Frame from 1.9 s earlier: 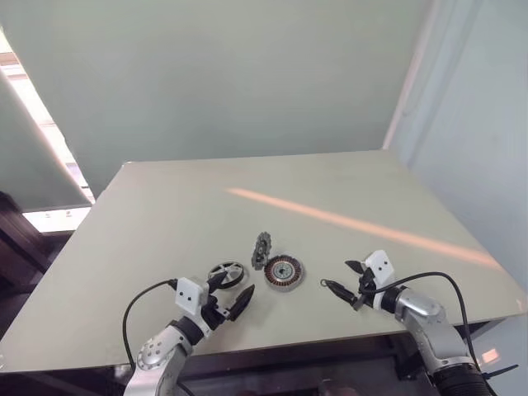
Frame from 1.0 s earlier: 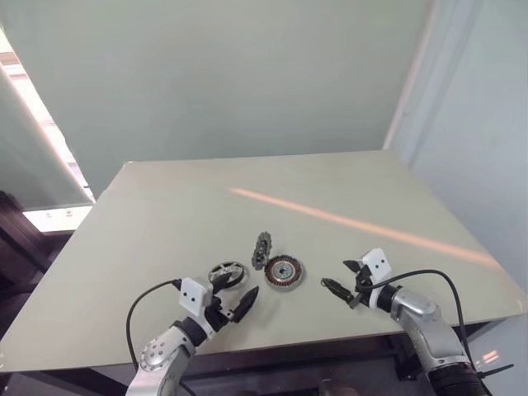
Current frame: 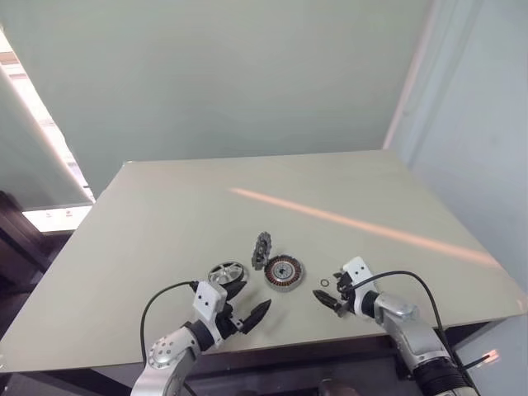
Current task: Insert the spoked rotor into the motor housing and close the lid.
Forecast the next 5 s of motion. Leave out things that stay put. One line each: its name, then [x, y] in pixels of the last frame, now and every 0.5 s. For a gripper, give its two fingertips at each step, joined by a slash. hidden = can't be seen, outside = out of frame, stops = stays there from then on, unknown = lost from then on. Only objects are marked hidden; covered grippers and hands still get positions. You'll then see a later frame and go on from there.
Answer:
small black ring: [324, 283] [322, 276] [320, 270] [311, 267] [293, 269] [282, 271] stops
left gripper: [247, 281]/[271, 299] [246, 282]/[271, 299] [246, 282]/[270, 299] [247, 281]/[270, 298] [246, 281]/[269, 298] [245, 282]/[269, 299] [244, 282]/[268, 299] [244, 282]/[268, 299] [242, 284]/[266, 301] [238, 288]/[262, 304] [237, 287]/[262, 302]
right gripper: [313, 290]/[332, 275] [314, 282]/[327, 270] [315, 273]/[322, 266] [308, 269]/[312, 264] [291, 271]/[295, 266] [280, 273]/[284, 268] [280, 273]/[283, 268] [274, 277]/[285, 262] [271, 277]/[290, 255] [276, 274]/[294, 252] [279, 271]/[291, 258]

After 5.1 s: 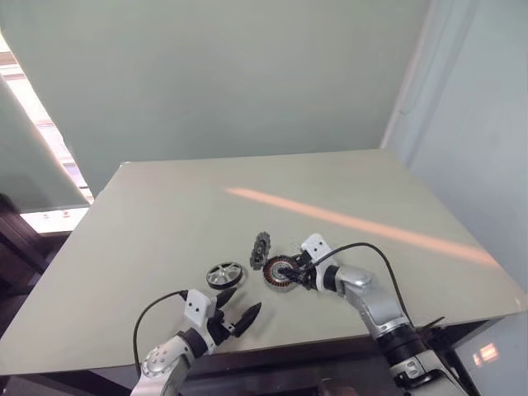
silver spoked rotor: [226, 275] [226, 275] [226, 275] [226, 275] [226, 275] [224, 268] [221, 259] [252, 255] [276, 252] [276, 250] [281, 255]
left gripper: [237, 287]/[262, 302] [236, 285]/[262, 299] [218, 297]/[239, 290] [221, 271]/[228, 266] [219, 270]/[225, 263] [208, 269]/[212, 263] [200, 265]/[203, 259] [231, 257]/[233, 251] [255, 251]/[258, 246] [258, 252]/[261, 245] [261, 256]/[265, 249]
right gripper: [279, 271]/[290, 259] [280, 271]/[284, 267] [280, 258]/[285, 253] [285, 269]/[290, 266] [290, 271]/[295, 267] [294, 272]/[298, 267] [295, 271]/[299, 266] [312, 272]/[316, 268] [328, 276]/[333, 273] [331, 281]/[336, 278] [331, 282]/[336, 279]

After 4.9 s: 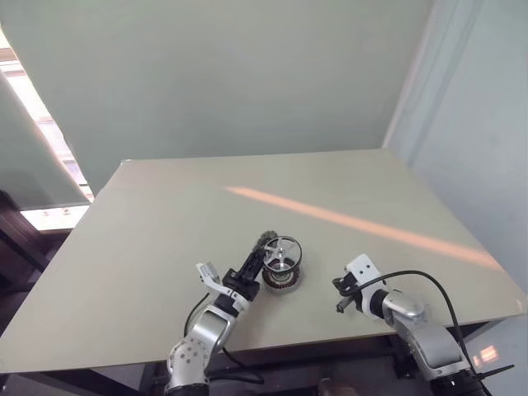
silver spoked rotor: [281, 254] [281, 261] [279, 265] [279, 267] [283, 271] [279, 283] [270, 285] [258, 293] [243, 309] stops
gray hinged motor lid: [263, 247] [263, 247] [263, 247] [263, 247] [264, 247] [260, 247] [277, 245] stops
left gripper: [262, 255]/[265, 248] [261, 260]/[265, 252] [260, 263]/[264, 255] [260, 266]/[263, 258] [264, 270]/[267, 262] [263, 260]/[267, 250] [266, 246]/[271, 237] [284, 231]/[293, 226] [251, 229]/[267, 227] [197, 254]/[215, 248] [200, 297]/[213, 291]
right gripper: [332, 282]/[337, 279] [330, 282]/[335, 279] [330, 282]/[335, 279] [331, 282]/[335, 279] [331, 281]/[335, 278] [330, 281]/[335, 278] [329, 282]/[333, 279] [328, 285]/[332, 281] [327, 287]/[332, 284] [316, 289]/[326, 284] [298, 310]/[316, 295]

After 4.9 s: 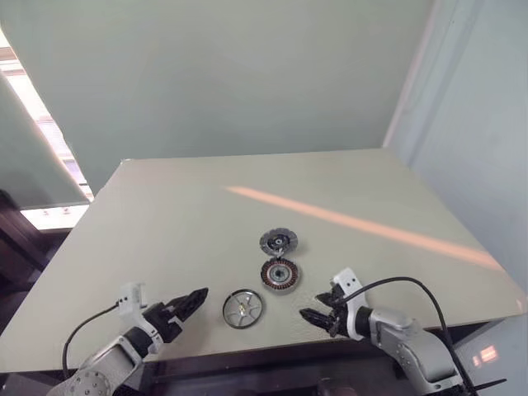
silver spoked rotor: [243, 309] [243, 309] [246, 309] [247, 309] [241, 311] [238, 311] [241, 310] [245, 308] [248, 304] [246, 283] [242, 268]
left gripper: [194, 295]/[209, 288] [223, 305]/[229, 302] [229, 303]/[236, 296] [208, 283]/[214, 277] [197, 277]/[202, 272] [214, 295]/[218, 291] [229, 304]/[235, 300] [237, 310]/[244, 305] [242, 312]/[248, 307] [241, 290]/[247, 286] [236, 275]/[243, 272]
right gripper: [299, 311]/[315, 296] [297, 305]/[318, 288] [296, 308]/[318, 293] [278, 309]/[290, 301] [260, 310]/[266, 307] [278, 310]/[295, 298] [291, 301]/[311, 283] [293, 299]/[313, 280] [294, 298]/[314, 279] [294, 293]/[314, 276] [294, 290]/[314, 275]

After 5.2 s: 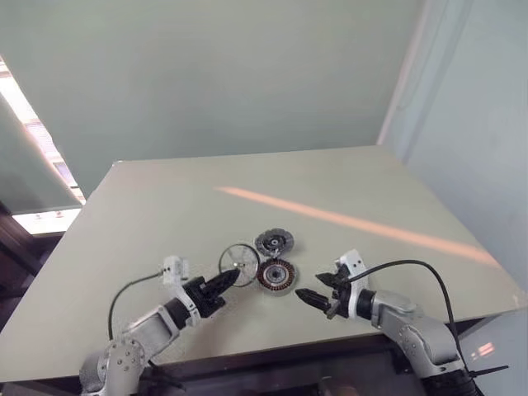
silver spoked rotor: [239, 265] [259, 252] [265, 269] [263, 278] [268, 281] [267, 285] [273, 291] [276, 294] [277, 292] [274, 288] [270, 286]
left gripper: [233, 271]/[240, 269] [251, 252]/[256, 263] [255, 268]/[258, 277] [253, 280]/[262, 290] [258, 281]/[264, 291] [258, 282]/[261, 290] [263, 283]/[264, 292] [267, 283]/[266, 294] [269, 282]/[267, 293] [264, 277]/[264, 294] [258, 267]/[262, 298]
right gripper: [295, 290]/[314, 276] [297, 270]/[302, 268] [294, 272]/[301, 266] [298, 284]/[311, 250] [289, 292]/[303, 260] [288, 270]/[293, 272] [285, 278]/[298, 291] [282, 280]/[294, 295] [278, 283]/[288, 296] [277, 284]/[284, 292] [277, 286]/[283, 291]

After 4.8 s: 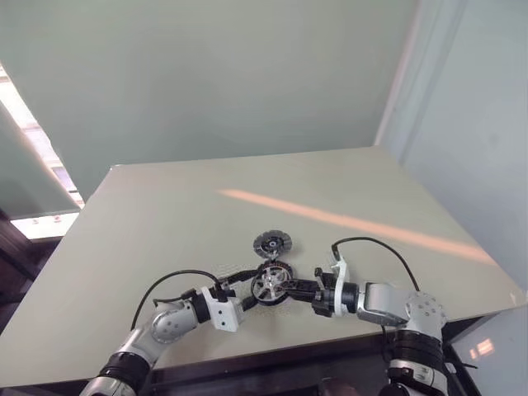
silver spoked rotor: [271, 285] [269, 287] [270, 277] [271, 271] [266, 269] [266, 269] [268, 270] [269, 273] [268, 278] stops
gray hinged motor lid: [272, 244] [272, 244] [271, 244] [270, 243] [270, 243] [270, 243] [270, 243] [271, 244] [265, 247] stops
left gripper: [259, 271]/[262, 296] [256, 261]/[262, 300] [224, 263]/[242, 281] [199, 265]/[226, 265] [200, 267]/[227, 267] [200, 267]/[227, 267] [202, 265]/[230, 265] [204, 263]/[231, 264] [205, 263]/[232, 265] [209, 262]/[235, 263] [204, 264]/[231, 266]
right gripper: [278, 285]/[284, 291] [276, 286]/[281, 291] [277, 277]/[282, 283] [277, 271]/[281, 276] [271, 268]/[276, 274] [270, 269]/[275, 275] [272, 269]/[276, 276] [274, 267]/[281, 277] [276, 264]/[287, 280] [277, 267]/[290, 283] [267, 269]/[281, 283]

